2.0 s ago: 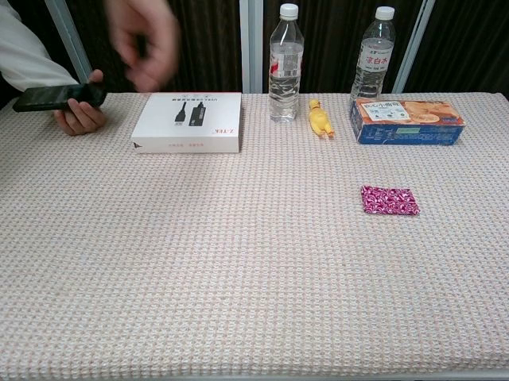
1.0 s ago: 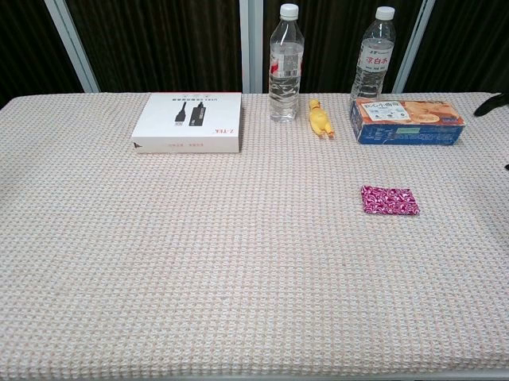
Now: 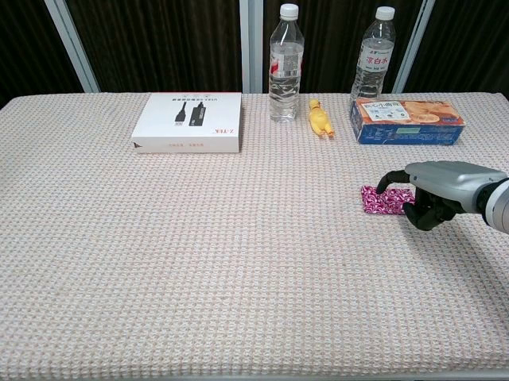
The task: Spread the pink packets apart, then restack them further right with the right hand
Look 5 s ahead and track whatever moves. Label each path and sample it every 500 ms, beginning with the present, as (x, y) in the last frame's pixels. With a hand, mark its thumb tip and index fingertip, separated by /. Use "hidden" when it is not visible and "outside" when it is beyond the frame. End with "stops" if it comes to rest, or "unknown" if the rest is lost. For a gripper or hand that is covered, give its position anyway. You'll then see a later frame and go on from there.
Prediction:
pink patterned packet: (390, 200) (396, 202) (421, 203) (441, 206) (441, 206) (442, 206) (446, 206) (450, 206) stops
right robot hand: (405, 206)/(379, 191) (411, 210)/(386, 198) (438, 212)/(410, 200) (461, 209)/(433, 202) (434, 204)/(408, 198) (430, 206)/(404, 200) (442, 204)/(416, 200) (444, 199)/(418, 194) (435, 197)/(410, 192) (422, 199)/(398, 194) (419, 206)/(395, 201)

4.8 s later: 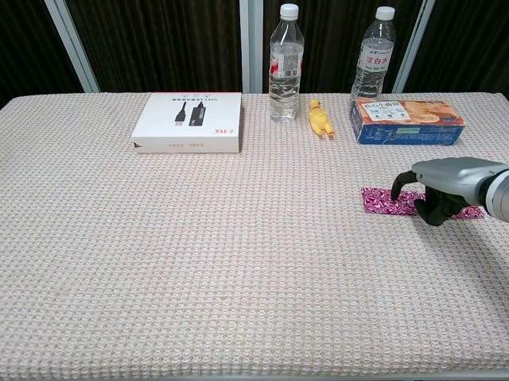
pink patterned packet: (393, 202) (399, 207) (403, 221) (404, 228) (405, 230) (405, 230) (406, 230) (410, 231) (412, 234) stops
right robot hand: (417, 202)/(394, 198) (422, 210)/(397, 205) (427, 225)/(400, 221) (427, 226)/(400, 222) (422, 215)/(396, 211) (413, 204)/(390, 201) (410, 212)/(387, 208) (411, 216)/(388, 213) (411, 223)/(388, 219) (414, 210)/(390, 202) (417, 194)/(399, 171)

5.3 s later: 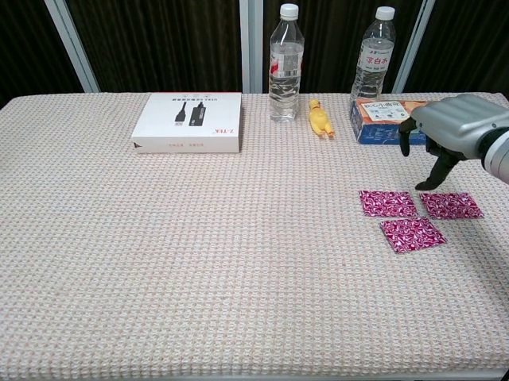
pink patterned packet: (387, 203) (387, 203) (387, 203) (387, 203) (387, 203) (387, 203) (387, 203) (388, 203) (395, 197) (422, 192) (468, 198)
right robot hand: (418, 187)/(406, 154) (394, 201)/(390, 164) (391, 211)/(387, 176) (390, 216)/(386, 182) (388, 218)/(385, 186) (389, 219)/(386, 187) (387, 220)/(384, 188) (389, 219)/(384, 187) (400, 214)/(390, 180) (428, 208)/(416, 175) (475, 214)/(463, 180)

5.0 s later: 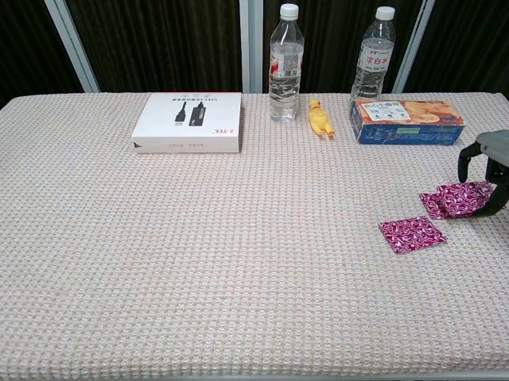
pink patterned packet: (468, 198) (453, 201) (451, 203) stops
right robot hand: (475, 214)/(463, 180) (460, 215)/(448, 183) (457, 219)/(445, 187) (457, 220)/(445, 188) (456, 218)/(443, 184) (449, 224)/(429, 187) (436, 235)/(413, 197) (424, 244)/(400, 208) (424, 249)/(398, 213) stops

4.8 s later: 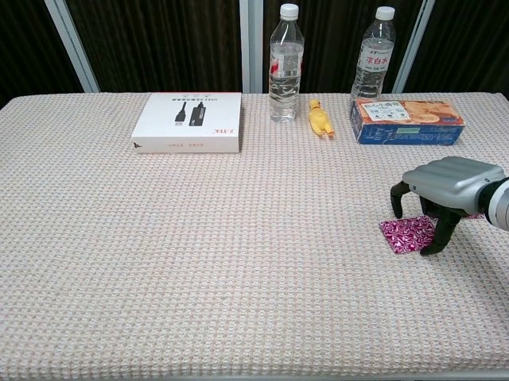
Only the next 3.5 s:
pink patterned packet: (412, 234) (413, 235) (419, 217) (455, 200) (458, 201) (452, 203) (448, 205) (447, 206)
right robot hand: (423, 252)/(398, 217) (427, 251)/(402, 217) (432, 234)/(408, 200) (468, 214)/(446, 182) (472, 214)/(452, 183) (467, 217)/(447, 186) (465, 215)/(443, 183) outside

